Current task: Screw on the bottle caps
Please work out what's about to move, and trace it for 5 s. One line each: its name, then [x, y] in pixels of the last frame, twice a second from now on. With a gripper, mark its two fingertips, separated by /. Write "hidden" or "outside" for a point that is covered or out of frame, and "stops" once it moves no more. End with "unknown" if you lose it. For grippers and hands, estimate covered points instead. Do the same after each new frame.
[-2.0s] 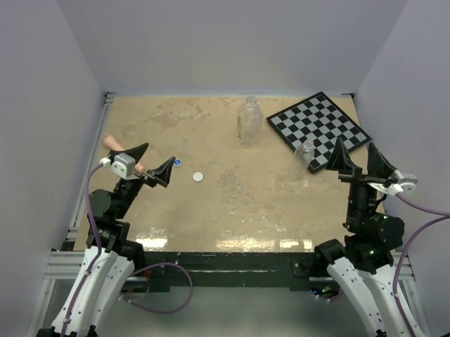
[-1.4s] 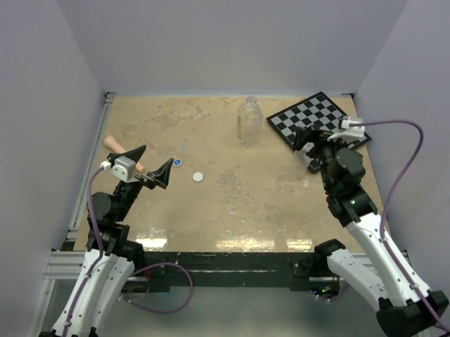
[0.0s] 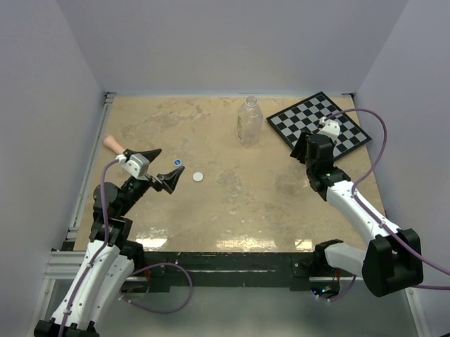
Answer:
small clear plastic bottle: hidden hidden [236, 156] [228, 162] [225, 163] [221, 162] [217, 160] [216, 159] [221, 161] [226, 163] [237, 159]
robot's left gripper: [161, 150]/[183, 166] [185, 152]/[201, 171] [209, 153]/[220, 175] [218, 155]/[224, 179] [221, 162]/[224, 182] [220, 165]/[223, 183] [222, 176]/[224, 184] [230, 177]/[232, 184] [235, 181]/[236, 188] [233, 173]/[236, 193] [188, 148]/[206, 157]
robot's right gripper: [298, 145]/[314, 150] [270, 148]/[284, 147] [228, 158]/[239, 147] [221, 169]/[229, 156] [222, 170]/[228, 155] [222, 170]/[228, 154] [223, 180]/[232, 153] [215, 182]/[221, 155] [212, 181]/[216, 158] [213, 175]/[215, 165] [227, 163]/[234, 155]

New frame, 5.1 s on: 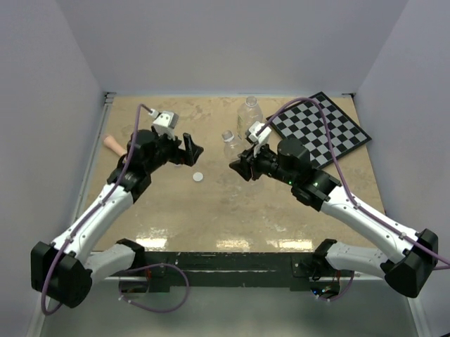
small clear plastic bottle: [240, 158] [248, 165] [249, 166] [249, 166] [249, 166] [249, 167] [246, 174] [250, 182] stops
blue and white bottle cap: [178, 163] [178, 163] [178, 163] [178, 163] [178, 163] [180, 162] [196, 143] [206, 161] [210, 167] [212, 167] [214, 170]
robot's left gripper: [181, 142]/[202, 149] [168, 154]/[188, 156] [170, 160]/[184, 162] [172, 163]/[183, 165] [173, 163]/[182, 165] [178, 161]/[184, 162] [195, 141]/[199, 147] [206, 157]/[206, 165] [210, 164]/[209, 171] [212, 165]/[211, 172] [213, 167]/[212, 174]
robot's right gripper: [231, 163]/[237, 156] [237, 166]/[244, 158] [238, 165]/[245, 158] [238, 165]/[245, 157] [238, 165]/[245, 158] [238, 166]/[245, 158] [235, 177]/[239, 168] [234, 185]/[237, 175] stops

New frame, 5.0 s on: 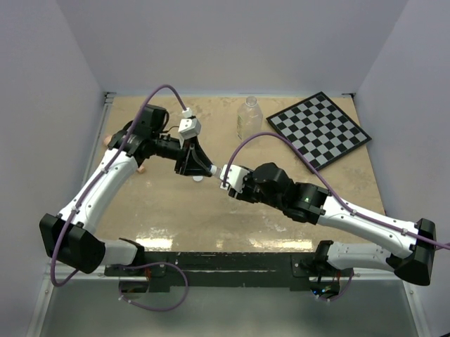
small clear plastic bottle: [252, 183] [252, 185] [253, 186] [255, 188] [255, 186] [256, 189] [257, 193] stops
blue and white bottle cap: [214, 170] [215, 171] [216, 171] [218, 174] [219, 171] [219, 175] [219, 180] [219, 179] [224, 174] stops
robot's left gripper: [213, 167]/[212, 174] [215, 168]/[214, 175] [216, 169]/[215, 176] [217, 171]/[216, 178] [219, 169]/[218, 176] [219, 174]/[218, 180] [219, 178]/[218, 184] [219, 176]/[218, 183] [221, 172]/[223, 177] [221, 177]/[223, 180] [222, 174]/[224, 176]
robot's right gripper: [236, 186]/[240, 176] [238, 187]/[242, 177] [238, 189]/[242, 179] [236, 191]/[240, 180] [237, 188]/[242, 178] [239, 191]/[243, 181] [239, 196]/[242, 185] [238, 194]/[242, 184] [241, 189]/[246, 179] stops

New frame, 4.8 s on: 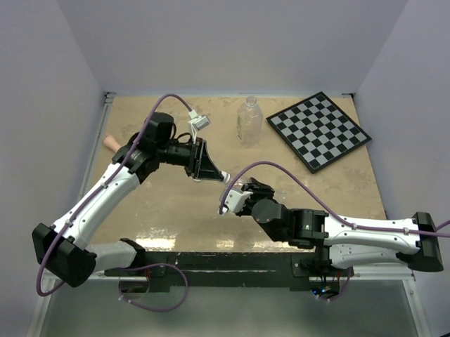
small clear plastic bottle: [258, 193] [258, 193] [257, 198] [257, 197] [257, 199] [257, 199] [251, 195] [249, 190] [249, 179] [250, 175] [251, 176]
blue and white bottle cap: [225, 177] [225, 177] [223, 185] [221, 185] [221, 191] [220, 192] [213, 184] [215, 176] [224, 159] [225, 154] [223, 156]
robot's left gripper: [221, 176]/[224, 178] [221, 174]/[224, 177] [220, 182]/[222, 187] [220, 180]/[220, 189] [221, 186]/[218, 195] [221, 187]/[218, 197] [225, 180]/[217, 200] [220, 157]/[217, 190] [211, 153]/[218, 176] [213, 136]/[222, 148] [219, 140]/[227, 146]
robot's right gripper: [244, 187]/[249, 178] [242, 188]/[248, 179] [240, 197]/[244, 187] [237, 200]/[241, 189] [237, 207]/[239, 196] [236, 209]/[238, 198] [228, 202]/[229, 190] [224, 195]/[227, 182] [232, 177]/[238, 166] stops

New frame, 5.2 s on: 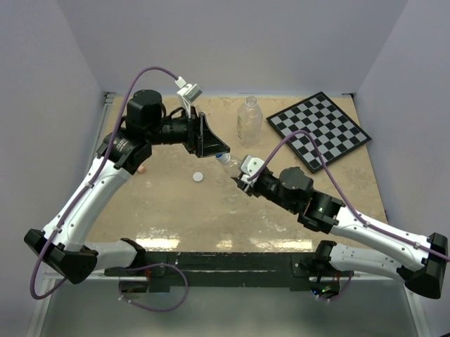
small clear plastic bottle: [251, 176] [251, 177] [251, 178] [252, 182] [254, 187] [252, 190] [248, 184] [251, 175] [252, 174] [253, 175] [256, 182]
blue and white bottle cap: [222, 157] [223, 159] [222, 161] [221, 169] [219, 176] [215, 181] [212, 171] [223, 155] [225, 155] [226, 157] [224, 168]
robot's left gripper: [221, 141]/[229, 148] [222, 149]/[230, 155] [224, 152]/[229, 156] [225, 160]/[228, 166] [225, 172]/[223, 182] [223, 177]/[219, 189] [219, 150]/[220, 184] [214, 146]/[228, 157] [223, 150]/[233, 154] [225, 151]/[230, 154] [226, 164]/[227, 173]
robot's right gripper: [232, 175]/[238, 165] [232, 175]/[238, 165] [232, 176]/[238, 166] [231, 186]/[236, 175] [230, 196]/[233, 184] [229, 200]/[232, 189] [225, 190]/[228, 179] [234, 174]/[240, 164] [236, 173]/[242, 163] [235, 174]/[241, 164] [232, 188]/[236, 177]

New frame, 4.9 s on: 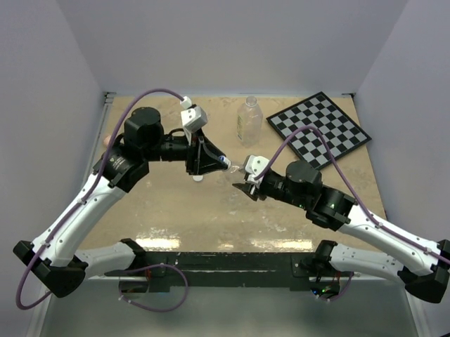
small clear plastic bottle: [256, 179] [257, 191] [255, 184] [253, 177] [254, 171] [254, 172] [254, 175] [256, 187] [254, 193] [251, 180] [252, 175]
blue and white bottle cap: [224, 162] [222, 184] [222, 172] [223, 160] [228, 150] [229, 153] [228, 158] [222, 176] [217, 186] [216, 165] [223, 159]
robot's left gripper: [226, 158]/[229, 166] [227, 180]/[223, 190] [227, 181]/[218, 202] [216, 145]/[222, 176] [218, 146]/[231, 152] [225, 146]/[234, 148] [229, 149]/[234, 152] [229, 170]/[227, 180] [227, 180]/[221, 197] [218, 150]/[226, 173] [218, 150]/[227, 154]
robot's right gripper: [233, 182]/[237, 171] [235, 202]/[237, 191] [230, 204]/[230, 192] [230, 185]/[234, 174] [239, 170]/[245, 160] [239, 170]/[245, 160] [238, 174]/[243, 164] [232, 193]/[235, 181] [231, 204]/[233, 192] [229, 182]/[233, 172] [234, 174]/[240, 164]

